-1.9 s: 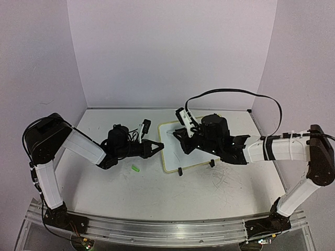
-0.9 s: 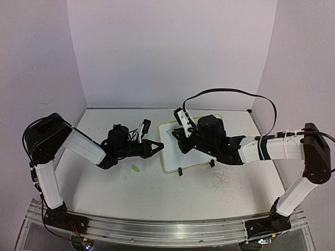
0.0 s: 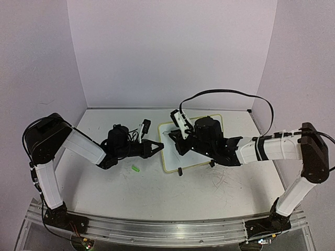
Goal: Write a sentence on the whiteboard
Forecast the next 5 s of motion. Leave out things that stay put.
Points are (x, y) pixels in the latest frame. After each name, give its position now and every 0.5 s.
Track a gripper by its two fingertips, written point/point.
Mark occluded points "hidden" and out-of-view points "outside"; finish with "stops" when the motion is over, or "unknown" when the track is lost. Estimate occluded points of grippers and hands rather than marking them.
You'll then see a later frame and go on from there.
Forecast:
whiteboard marker: (171, 135) (171, 136) (171, 137) (172, 138) (175, 139) (175, 140) (174, 141) (172, 142) (178, 137) (178, 132) (177, 133)
right gripper: (169, 135)/(170, 133) (169, 136)/(170, 134) (169, 137)/(171, 134) (170, 138)/(172, 136) (173, 139)/(174, 137) (173, 140)/(175, 138) (172, 141)/(174, 139) (170, 142)/(171, 139) (176, 137)/(178, 135) (176, 133)/(177, 130) (175, 134)/(176, 131)

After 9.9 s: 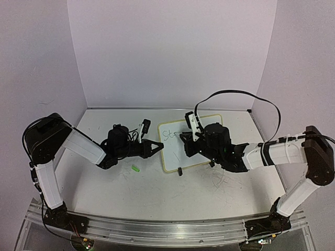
whiteboard marker: (182, 135) (181, 138) (185, 140) (185, 136) (186, 138) (186, 139) (187, 140) (187, 138) (186, 135) (185, 134) (188, 134)
right gripper: (180, 136)/(181, 133) (179, 138)/(181, 136) (183, 140)/(184, 138) (183, 137)/(185, 134) (184, 138)/(185, 136) (184, 140)/(186, 137) (185, 140)/(186, 138) (185, 139)/(187, 136) (183, 135)/(185, 133) (183, 135)/(185, 132) (186, 134)/(188, 132)

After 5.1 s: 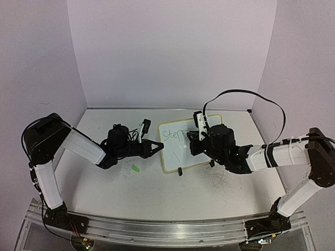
whiteboard marker: (189, 134) (188, 137) (192, 135) (197, 132) (203, 128) (203, 130) (202, 132) (202, 134) (202, 134) (200, 133) (197, 131)
right gripper: (187, 134)/(188, 132) (186, 138)/(188, 135) (189, 135)/(191, 133) (195, 132)/(197, 129) (201, 128)/(203, 126) (201, 130)/(203, 127) (200, 132)/(202, 129) (200, 134)/(201, 131) (199, 134)/(202, 131) (197, 133)/(200, 130) (195, 131)/(197, 128)

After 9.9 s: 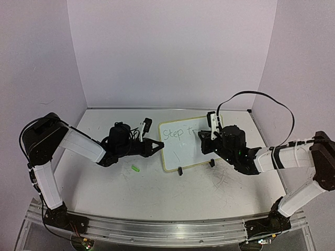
whiteboard marker: (200, 134) (202, 136) (203, 135) (201, 133) (200, 133) (203, 131) (207, 128) (207, 130) stops
right gripper: (198, 134)/(200, 131) (200, 136)/(201, 133) (201, 135)/(202, 132) (199, 133)/(201, 130) (198, 134)/(200, 131) (201, 131)/(203, 129) (205, 128)/(207, 126) (205, 130)/(207, 127) stops

